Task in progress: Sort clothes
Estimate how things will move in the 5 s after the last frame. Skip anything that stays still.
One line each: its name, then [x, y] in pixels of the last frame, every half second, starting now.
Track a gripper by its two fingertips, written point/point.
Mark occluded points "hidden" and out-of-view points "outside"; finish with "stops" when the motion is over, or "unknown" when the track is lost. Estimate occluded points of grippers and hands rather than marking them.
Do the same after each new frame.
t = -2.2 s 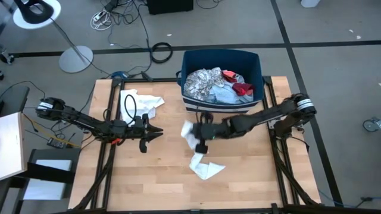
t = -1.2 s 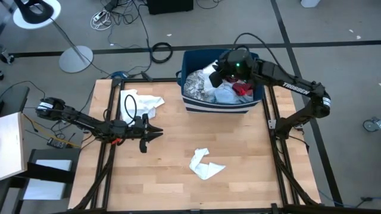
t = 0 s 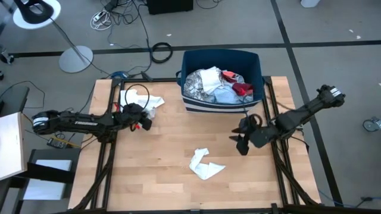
white cloth garment: [139, 106] [140, 106] [140, 107] [143, 105] [163, 102] [178, 86] [204, 83] [217, 86] [220, 91] stops
robot's left gripper: [146, 112]/[148, 114] [159, 104]/[159, 104] [148, 107]/[150, 109] [147, 116]/[148, 116] [165, 97]/[165, 97] [181, 69]/[181, 69] [210, 51]/[210, 51] [218, 78]/[218, 78] [214, 88]/[217, 93] [210, 77]/[212, 83] [199, 106]/[199, 113]
robot's right gripper: [230, 137]/[232, 132] [221, 141]/[224, 137] [221, 141]/[223, 137] [220, 141]/[222, 136] [220, 141]/[222, 136] [219, 141]/[221, 136] [219, 141]/[221, 136] stops

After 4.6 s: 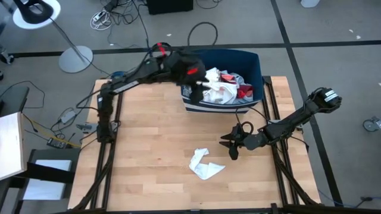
long white sock: [204, 166] [204, 166] [204, 166] [199, 167] [189, 134] [188, 94] [201, 74] [198, 85] stops
robot's left gripper: [208, 81]/[209, 87] [196, 109]/[196, 116] [173, 119]/[174, 126] [167, 124]/[168, 130] [166, 128]/[167, 134] [166, 127]/[167, 133] [163, 125]/[165, 131] [163, 124]/[165, 130] [163, 124]/[165, 130] [164, 125]/[165, 131] [165, 128]/[166, 134]
robot's right gripper: [219, 143]/[221, 138] [220, 145]/[221, 141] [215, 151]/[215, 146] [198, 155]/[198, 150] [182, 139]/[182, 138] [197, 73]/[197, 73] [212, 55]/[212, 55] [200, 87]/[202, 85] [197, 89]/[202, 85] [213, 72]/[216, 67] [224, 108]/[224, 102]

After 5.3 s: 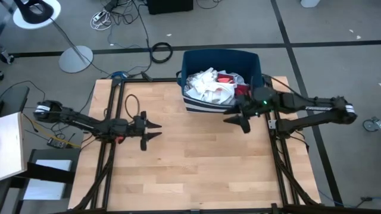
robot's left gripper: [162, 127]/[163, 133] [161, 125]/[161, 131] [161, 125]/[161, 131] [161, 125]/[161, 131] [161, 125]/[161, 131] [159, 122]/[159, 128] [150, 120]/[150, 126] [149, 123]/[149, 130] [151, 128]/[150, 135] stops
robot's right gripper: [223, 121]/[223, 114] [233, 128]/[231, 119] [241, 136]/[237, 127] [245, 153]/[240, 143] [231, 148]/[231, 140] [231, 143]/[230, 135] [238, 134]/[238, 127] [238, 132]/[238, 124] [237, 133]/[237, 125] [236, 135]/[236, 127] [235, 140]/[236, 132]

